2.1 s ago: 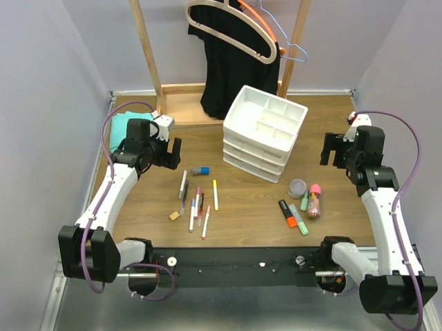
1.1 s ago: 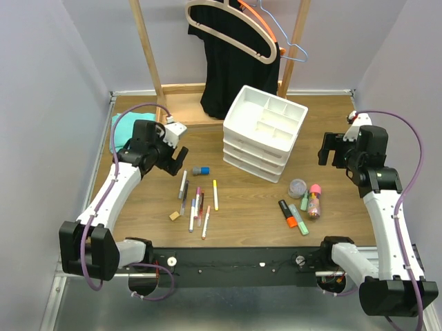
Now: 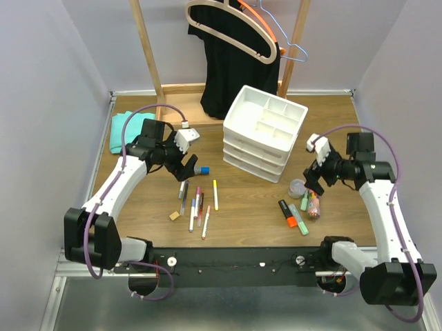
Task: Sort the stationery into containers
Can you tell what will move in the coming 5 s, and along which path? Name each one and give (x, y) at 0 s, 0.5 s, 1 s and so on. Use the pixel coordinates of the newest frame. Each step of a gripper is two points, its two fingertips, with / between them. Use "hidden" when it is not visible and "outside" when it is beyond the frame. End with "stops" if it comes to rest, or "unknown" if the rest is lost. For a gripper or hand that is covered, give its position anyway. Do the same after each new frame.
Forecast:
clear round tub of paper clips: (298, 188) (298, 188) (298, 188) (298, 188) (298, 188) (297, 188) (302, 172) (286, 142) (259, 107) hidden hidden
robot's left gripper: (182, 158)/(194, 174) (176, 163)/(191, 173) (174, 163)/(190, 173) (174, 163)/(190, 173) (174, 163)/(190, 173) (173, 163)/(189, 172) (173, 163)/(189, 172) (176, 157)/(192, 166) (178, 153)/(194, 162) stops
robot's right gripper: (305, 183)/(318, 165) (296, 188)/(303, 168) (295, 189)/(301, 170) (295, 189)/(299, 170) (292, 196)/(297, 176) (292, 192)/(297, 174) (296, 187)/(300, 175) (306, 126)/(315, 111) (261, 105)/(268, 93) (236, 104)/(245, 92) (237, 94)/(246, 82)

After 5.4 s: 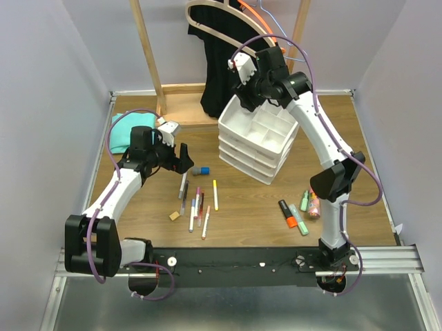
clear bottle with pink cap: (314, 201) (314, 201) (314, 201) (314, 201) (314, 201) (314, 201) (315, 203) (313, 203) (312, 202) (315, 186) (322, 159)
robot's left gripper: (176, 155)/(193, 163) (177, 154)/(193, 162) (177, 154)/(193, 161) (176, 157)/(193, 165) (176, 160)/(192, 168) (176, 163)/(193, 170) (177, 156)/(193, 163) (177, 153)/(193, 160) (177, 152)/(193, 159) (176, 148)/(193, 155) (176, 146)/(192, 153)
robot's right gripper: (242, 104)/(251, 93) (241, 108)/(253, 94) (253, 108)/(270, 92) (316, 148)/(339, 149) (302, 169)/(320, 172) (301, 186)/(318, 191) (303, 190)/(320, 195) (306, 194)/(318, 197) (306, 194)/(318, 197) (310, 184)/(320, 187) (321, 146)/(333, 148)

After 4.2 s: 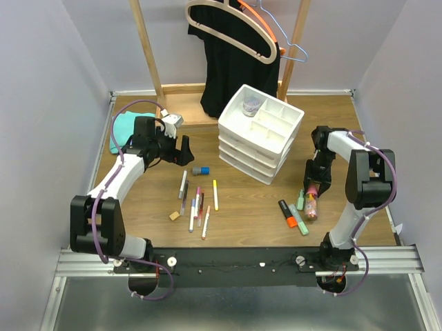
clear bottle with pink cap: (311, 202) (318, 175) (323, 143) (282, 111) (243, 100) (240, 102) stops
robot's left gripper: (177, 151)/(193, 157) (176, 148)/(192, 155) (176, 145)/(192, 153) (176, 147)/(192, 154) (174, 146)/(191, 153) (173, 147)/(190, 154) (174, 149)/(190, 157) (177, 146)/(188, 160) (181, 149)/(190, 165) (190, 158)/(194, 174) (197, 162)/(198, 174)
robot's right gripper: (307, 194)/(317, 196) (315, 163)/(326, 165) (322, 134)/(334, 135) (302, 84)/(313, 81) (236, 96)/(246, 89) (233, 97)/(243, 91) (233, 100)/(243, 95) (234, 99)/(246, 94) (236, 92)/(251, 84) (241, 102)/(253, 93) (242, 105)/(254, 97)

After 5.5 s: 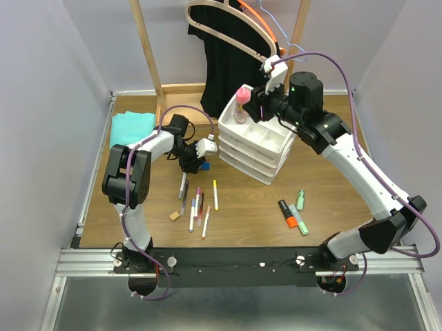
blue and grey glue stick: (201, 166) (204, 152) (208, 138) (211, 128) (214, 125) (218, 125) (221, 126) (226, 125) (235, 122) (240, 121) (241, 123)
robot's left gripper: (196, 165)/(197, 172) (194, 168)/(194, 174) (200, 145)/(204, 151) (209, 127)/(213, 132) (212, 128)/(216, 133) (216, 129)/(220, 134) (220, 130)/(223, 135) (217, 129)/(223, 138) (208, 132)/(216, 142) (206, 136)/(214, 146) (205, 136)/(213, 146)
robot's right gripper: (242, 106)/(253, 98) (245, 106)/(255, 99) (247, 100)/(254, 99) (233, 118)/(238, 117) (228, 124)/(232, 122) (221, 126)/(225, 123) (219, 125)/(222, 124) (221, 124)/(223, 122) (234, 119)/(238, 115) stops

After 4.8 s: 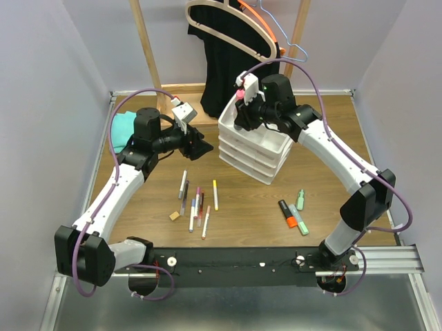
blue and grey glue stick: (240, 123) (242, 123) (242, 123) (243, 125) (244, 125) (248, 122) (251, 130) (253, 132) stops
robot's left gripper: (205, 136)/(213, 146) (205, 136)/(213, 146) (205, 137)/(213, 147) (205, 138)/(213, 148) (205, 139)/(213, 149) (205, 141)/(214, 150) (205, 141)/(214, 150) (205, 140)/(214, 149) (203, 141)/(213, 151) (184, 161)/(194, 165) (181, 165)/(187, 167)
robot's right gripper: (235, 122)/(239, 117) (236, 121)/(241, 116) (237, 121)/(243, 116) (237, 124)/(245, 117) (239, 123)/(244, 119) (243, 116)/(248, 112) (246, 127)/(251, 123) (248, 132)/(254, 127) (244, 129)/(257, 118) (297, 122)/(316, 117) (300, 135)/(315, 133)

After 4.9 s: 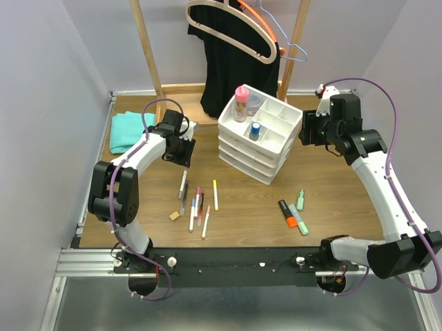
white marker with grey cap: (182, 185) (182, 185) (182, 185) (182, 185) (182, 185) (182, 185) (182, 185) (185, 180) (196, 180) (207, 177) (209, 175)
robot's left gripper: (182, 164)/(189, 166) (181, 172)/(187, 173) (181, 174)/(186, 175) (181, 176)/(185, 177) (176, 177)/(185, 180) (175, 178)/(183, 181) (177, 185)/(183, 187) (182, 186)/(182, 186) (197, 181)/(197, 181) (209, 179)/(209, 179) (212, 173)/(212, 173)
robot's right gripper: (300, 135)/(315, 133) (300, 134)/(314, 132) (298, 133)/(313, 131) (297, 133)/(309, 131) (287, 137)/(295, 130) (281, 145)/(286, 137) (280, 147)/(285, 138) (279, 148)/(284, 140) (251, 159)/(252, 147) (222, 173)/(219, 160) (214, 174)/(209, 163)

